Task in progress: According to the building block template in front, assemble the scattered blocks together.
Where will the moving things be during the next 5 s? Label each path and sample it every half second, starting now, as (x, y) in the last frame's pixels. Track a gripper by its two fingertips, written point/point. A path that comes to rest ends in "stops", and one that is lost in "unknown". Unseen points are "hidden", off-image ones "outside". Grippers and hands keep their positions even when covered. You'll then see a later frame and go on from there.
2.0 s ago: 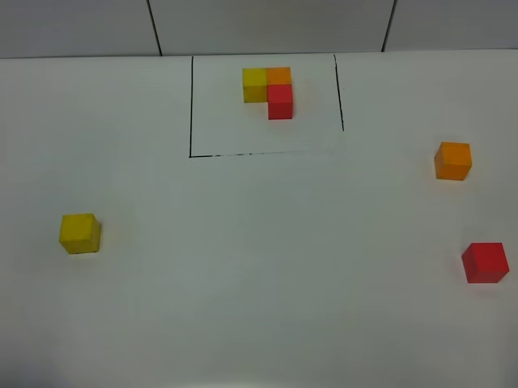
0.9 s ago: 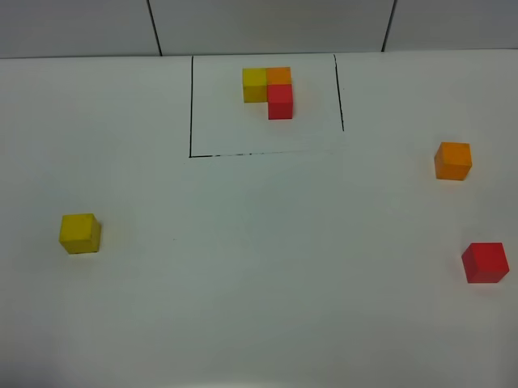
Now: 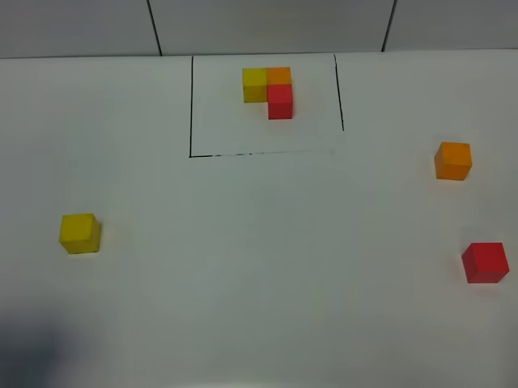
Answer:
yellow block: (80, 234) (80, 234) (80, 234) (80, 234) (80, 234) (114, 210) (205, 176) (251, 192) (257, 195) stops
left gripper: outside (34, 212)/(0, 215) (89, 226)/(16, 225) (104, 236)/(38, 238) (101, 241)/(54, 240) (125, 219)/(95, 209) (208, 191)/(200, 171) (250, 211)/(251, 187) (256, 216)/(257, 191) (255, 216)/(257, 191) (253, 204)/(254, 168)

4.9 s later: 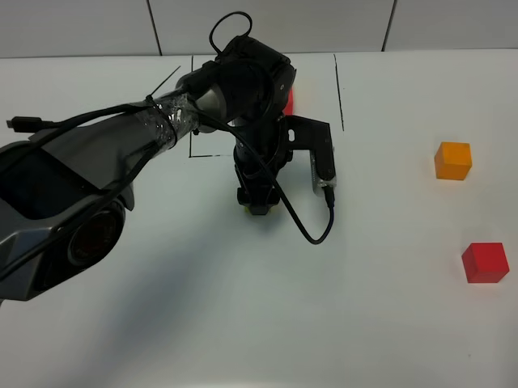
left gripper: (259, 213)/(260, 175) (224, 159)/(222, 126) (173, 121)/(168, 94) (88, 116)/(76, 98) (5, 115)/(0, 106) outside outside outside outside outside outside

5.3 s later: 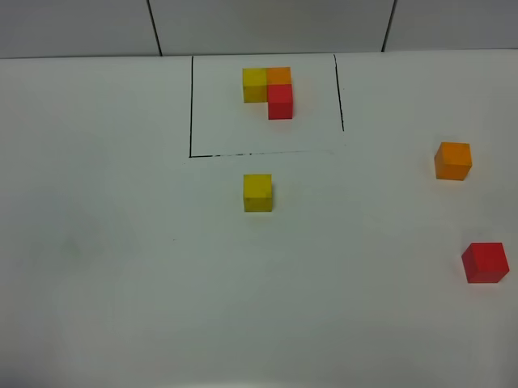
orange block: (453, 161) (453, 161) (453, 161) (453, 161) (453, 161) (453, 161) (458, 161) (437, 174) (382, 188) (331, 189) (305, 190)
right gripper: outside outside outside outside outside (438, 155)/(502, 157) (438, 165)/(489, 167) (425, 182)/(451, 174) (380, 201)/(391, 182) (340, 206)/(339, 184) (318, 211)/(313, 187)

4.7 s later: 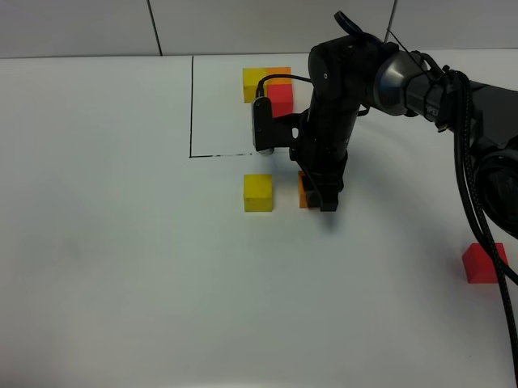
orange block: (312, 189) (301, 191) (290, 193) (286, 193) stops
red block: (486, 263) (486, 263) (486, 263) (486, 263) (486, 263) (486, 263) (486, 263) (486, 263) (483, 262) (441, 249) (356, 232)
right gripper: (326, 209)/(321, 185) (313, 213)/(309, 187) (301, 217)/(297, 190) (296, 219)/(293, 191) (293, 220)/(292, 190) (305, 217)/(312, 183) (412, 232)/(458, 208) (454, 259)/(514, 253) (463, 272)/(509, 270) (427, 261)/(463, 261) (340, 244)/(376, 242)

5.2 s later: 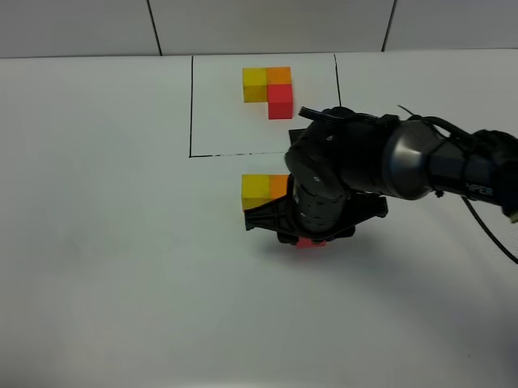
red block: (311, 228) (288, 226) (287, 221) (286, 219) stops
right gripper: (291, 240)/(329, 237) (270, 239)/(307, 235) (270, 234)/(306, 231) (268, 234)/(304, 230) (267, 232)/(303, 230) (268, 231)/(304, 228) (268, 231)/(304, 227) (260, 231)/(313, 224) (245, 211)/(321, 193) (316, 160)/(392, 145) (428, 101)/(494, 94)

